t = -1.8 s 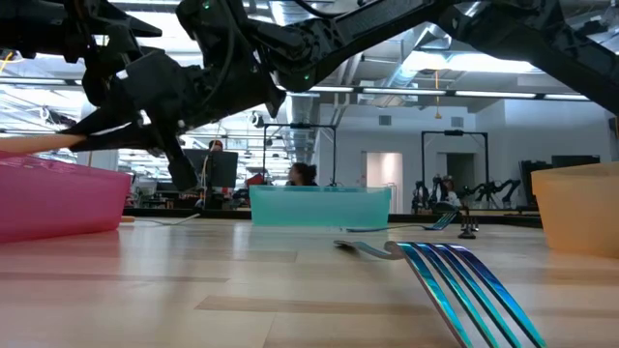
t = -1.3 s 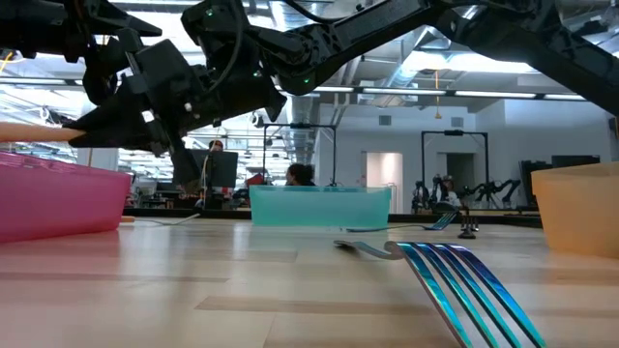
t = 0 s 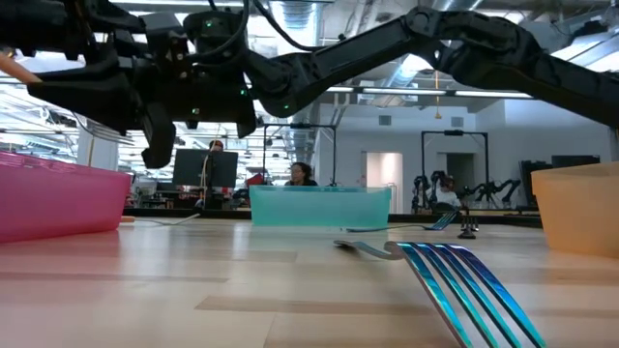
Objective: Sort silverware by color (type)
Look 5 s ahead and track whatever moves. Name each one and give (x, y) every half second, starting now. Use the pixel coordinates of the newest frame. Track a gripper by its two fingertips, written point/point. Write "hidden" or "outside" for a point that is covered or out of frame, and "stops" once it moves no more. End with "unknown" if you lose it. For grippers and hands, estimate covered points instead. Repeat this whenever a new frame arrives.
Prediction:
orange-handled fork: (50, 91) (51, 118) (52, 144) (53, 154) (50, 151) hidden hidden hidden hidden hidden hidden
robot's left gripper: (164, 49)/(162, 33) (163, 46)/(160, 29) (163, 46)/(160, 30) (163, 46)/(160, 29) (163, 46)/(161, 30) (163, 46)/(161, 30) (163, 46)/(161, 30) (163, 31)/(159, 14) outside outside (160, 12)/outside
robot's right gripper: (31, 78)/(31, 72) (31, 120)/(30, 114) (40, 149)/(38, 142) (42, 166)/(39, 155) (43, 172)/(37, 156) (43, 176)/(33, 142) (39, 172)/(30, 137) (35, 134)/(40, 105) (103, 103)/(104, 87) (156, 124)/(164, 122) (138, 173)/(148, 168)

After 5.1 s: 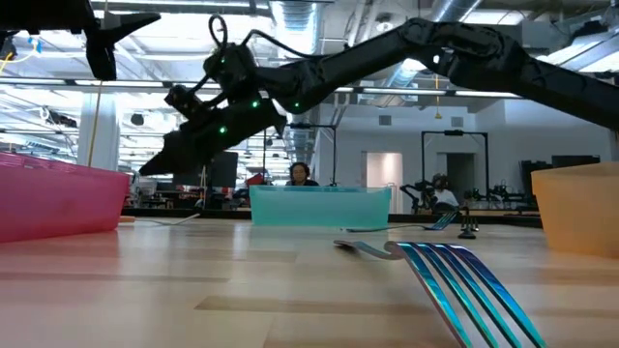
orange-handled fork: (139, 220) (139, 220) (139, 220) (152, 221) (217, 224) (233, 225) (249, 226) (255, 226) stops
robot's left gripper: (161, 15)/outside (161, 21)/(159, 4) (161, 22)/(159, 5) (161, 14)/outside outside outside (159, 6)/outside (162, 22)/(158, 5) (163, 48)/(163, 33) (163, 62)/(164, 48) (163, 66)/(164, 52)
robot's right gripper: (140, 172)/(149, 167) (143, 180)/(152, 178) (151, 222)/(159, 217) (185, 254)/(193, 252) (261, 236)/(267, 235) (308, 119)/(309, 120) outside (487, 14)/(485, 19) (443, 147)/(433, 144) (413, 228)/(400, 222) (412, 236)/(403, 233)

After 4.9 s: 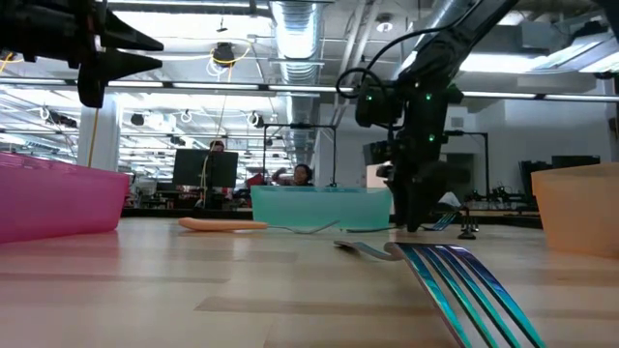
iridescent metal fork: (403, 226) (405, 226) (406, 226) (396, 222) (362, 195) (332, 152) (304, 106) (290, 85) (296, 127) (317, 156) (321, 180)
robot's left gripper: (163, 63)/(164, 49) (162, 71)/(164, 57) (162, 71)/(164, 58) (163, 71)/(164, 56) (162, 77)/(163, 63) (162, 77)/(163, 63) (161, 83)/(163, 69) (161, 83)/(163, 69) (160, 86)/(162, 73) (160, 88)/(162, 76) (158, 99)/(161, 87)
robot's right gripper: (411, 235)/(400, 231) (410, 238)/(407, 237) (405, 238)/(404, 237) (397, 233)/(397, 232) (359, 200)/(359, 200) (296, 141)/(296, 141) (276, 86)/(277, 87) (287, 81)/(287, 81) (287, 126)/(287, 126) (311, 153)/(311, 154) (317, 180)/(317, 180)

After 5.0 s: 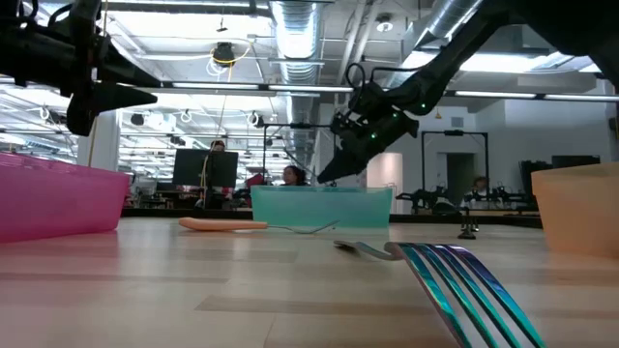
robot's right gripper: (317, 180)/(317, 180) (318, 182)/(318, 182) (316, 205)/(316, 205) (317, 209)/(317, 209) (322, 213)/(322, 213) (324, 206)/(325, 205) (332, 131)/(334, 133) (383, 47)/(383, 53) (424, 18)/(420, 30) (451, 5)/(442, 20) outside/(414, 2)

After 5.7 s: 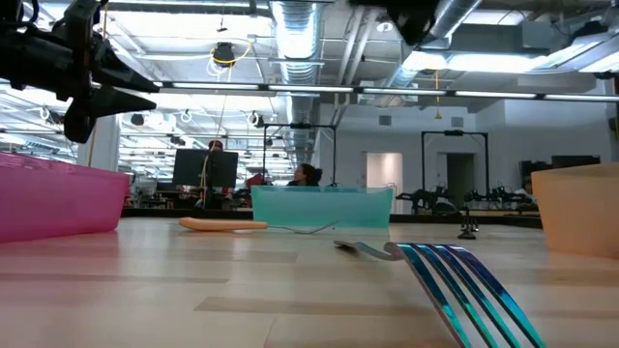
robot's right gripper: outside/(350, 0) (325, 37)/(321, 59) (367, 33)/(358, 56) (401, 66)/(391, 87) (424, 89)/(415, 108) (423, 56)/(414, 75) (431, 39)/(415, 57) (424, 68)/(401, 83) (411, 98)/(391, 103) (416, 118)/(397, 120) (400, 141)/(396, 137)

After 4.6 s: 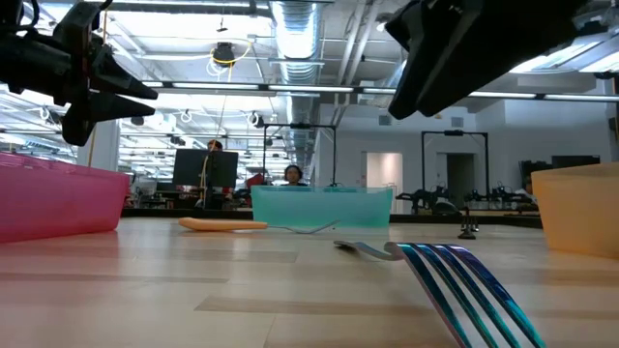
black fork: (468, 228) (468, 228) (468, 228) (468, 228) (468, 228) (474, 231) (478, 224) (482, 194) (505, 146) (555, 107) (602, 76)
robot's right gripper: (421, 115)/(397, 117) (414, 144)/(414, 139) (476, 166)/(482, 160) (465, 194)/(480, 195) (462, 234)/(479, 233) (466, 244)/(473, 243) (469, 241)/(470, 240) (464, 202)/(466, 202) (472, 147)/(473, 148) (527, 106)/(528, 108) outside

